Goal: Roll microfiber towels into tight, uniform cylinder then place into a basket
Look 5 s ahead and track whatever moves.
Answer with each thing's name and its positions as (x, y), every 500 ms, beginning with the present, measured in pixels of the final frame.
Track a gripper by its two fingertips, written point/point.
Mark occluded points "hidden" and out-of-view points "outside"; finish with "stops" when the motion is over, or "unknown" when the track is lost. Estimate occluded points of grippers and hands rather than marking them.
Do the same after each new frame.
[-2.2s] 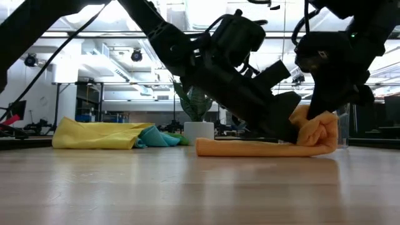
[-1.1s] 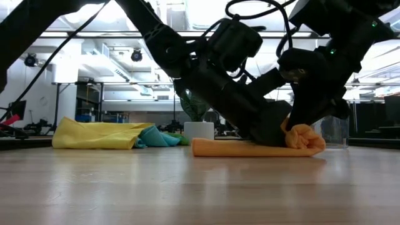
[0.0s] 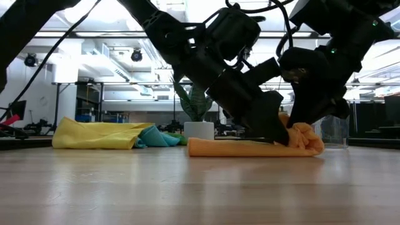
orange microfiber towel: (267, 142) (265, 142) (264, 141) (263, 141) (262, 141) (257, 142) (251, 143) (248, 141) (255, 142) (252, 143) (251, 142)
robot's left gripper: (283, 135)/(293, 140) (277, 125)/(290, 128) (266, 119)/(276, 127) (274, 98)/(284, 104) (282, 111)/(282, 111) (282, 114)/(282, 114) (272, 128)/(272, 128) (235, 125)/(235, 125) (242, 157)/(242, 157) (245, 158)/(245, 158) (231, 155)/(231, 155)
robot's right gripper: (289, 132)/(290, 133) (289, 132)/(289, 133) (289, 133)/(289, 133) (290, 133)/(290, 133) (287, 131)/(288, 132) (287, 131)/(287, 131) (280, 127)/(280, 127) (280, 127)/(280, 127) (280, 128)/(280, 128) (275, 130)/(275, 130) (280, 132)/(280, 132)

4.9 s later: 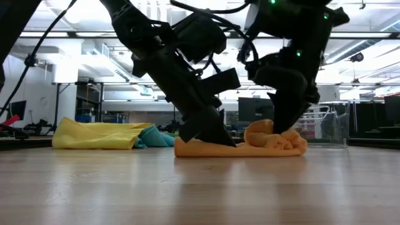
orange microfiber towel: (249, 143) (258, 140) (277, 139) (282, 139) (281, 139) (281, 139) (280, 139) (277, 138) (275, 139) stops
robot's left gripper: (232, 157)/(232, 157) (241, 151)/(241, 151) (260, 152)/(260, 152) (266, 141)/(266, 141) (290, 118)/(290, 118) (304, 132)/(304, 132) (296, 142)/(296, 142) (297, 145)/(297, 145) (296, 147)/(296, 147) stops
robot's right gripper: (278, 136)/(278, 136) (296, 127)/(296, 127) (307, 123)/(307, 123) (308, 121)/(308, 121) (305, 123)/(305, 122) (305, 124)/(306, 123) (301, 121)/(301, 121) (296, 125)/(296, 125) (289, 126)/(289, 126) (286, 127)/(287, 125) (285, 124)/(284, 122)

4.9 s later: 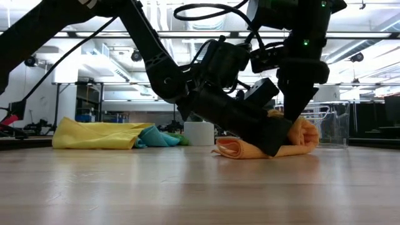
clear plastic basket: (312, 125) (312, 125) (312, 125) (312, 125) (308, 125) (307, 125) (305, 125) (304, 125) (302, 125) stops
robot's right gripper: (286, 125)/(286, 123) (284, 108)/(282, 107) (304, 104)/(304, 102) (312, 112)/(319, 115) (299, 122)/(311, 126) (299, 122)/(311, 126) (289, 100)/(298, 105) (336, 108)/(337, 108) (318, 118)/(318, 118) (293, 98)/(293, 98) (314, 115)/(316, 116)

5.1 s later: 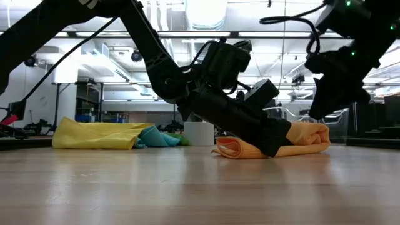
orange microfiber towel: (277, 141) (276, 141) (276, 142) (277, 142) (275, 144) (276, 144) (276, 144) (274, 144) (271, 144) stops
robot's left gripper: (294, 151)/(294, 151) (294, 151)/(294, 151) (294, 151)/(294, 151) (294, 151)/(294, 151) (301, 150)/(301, 150) (295, 117)/(295, 117) (297, 142)/(297, 142) (296, 151)/(296, 151) (293, 152)/(293, 152) (288, 141)/(288, 141) (264, 109)/(264, 109)
robot's right gripper: (311, 117)/(315, 119) (300, 122)/(309, 132) (303, 117)/(312, 125) (299, 123)/(308, 131) (307, 134)/(307, 135) (306, 134)/(307, 134) (304, 132)/(305, 132) (295, 128)/(295, 128) (288, 135)/(289, 136) (290, 138)/(290, 138) (287, 137)/(287, 138)

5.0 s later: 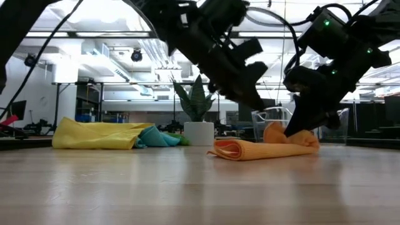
orange microfiber towel: (268, 144) (255, 146) (256, 147) (260, 146) (259, 146) (258, 148) (257, 148) stops
robot's left gripper: (264, 109)/(264, 109) (269, 119)/(269, 119) (271, 134)/(271, 134) (266, 157)/(266, 157) (267, 152)/(267, 152) (267, 150)/(267, 150) (256, 123)/(256, 123) (267, 107)/(267, 107) (262, 148)/(262, 148) stops
robot's right gripper: (287, 137)/(287, 138) (272, 140)/(272, 140) (271, 138)/(271, 138) (274, 116)/(276, 118) (280, 109)/(284, 114) (279, 138)/(281, 140) (281, 146)/(282, 146) (281, 143)/(282, 142) (281, 141)/(281, 141) (280, 106)/(280, 111) (269, 131)/(269, 131)

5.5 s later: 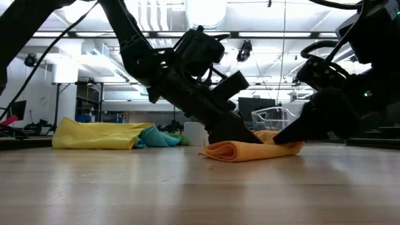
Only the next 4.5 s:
orange microfiber towel: (254, 147) (254, 146) (254, 145) (254, 145) (254, 145) (255, 145) (257, 145) (263, 144) (267, 142) (267, 142)
robot's left gripper: (260, 145)/(260, 145) (253, 126)/(253, 126) (239, 123)/(239, 123) (252, 136)/(252, 136) (244, 144)/(244, 144) (252, 128)/(252, 128) (267, 149)/(267, 149) (260, 152)/(260, 152) stops
robot's right gripper: (275, 141)/(275, 141) (276, 145)/(276, 145) (276, 144)/(276, 144) (276, 145)/(276, 145) (275, 144)/(275, 144) (276, 144)/(276, 144) (276, 145)/(276, 145) (276, 145)/(276, 145) (278, 103)/(278, 103) (302, 101)/(306, 101)

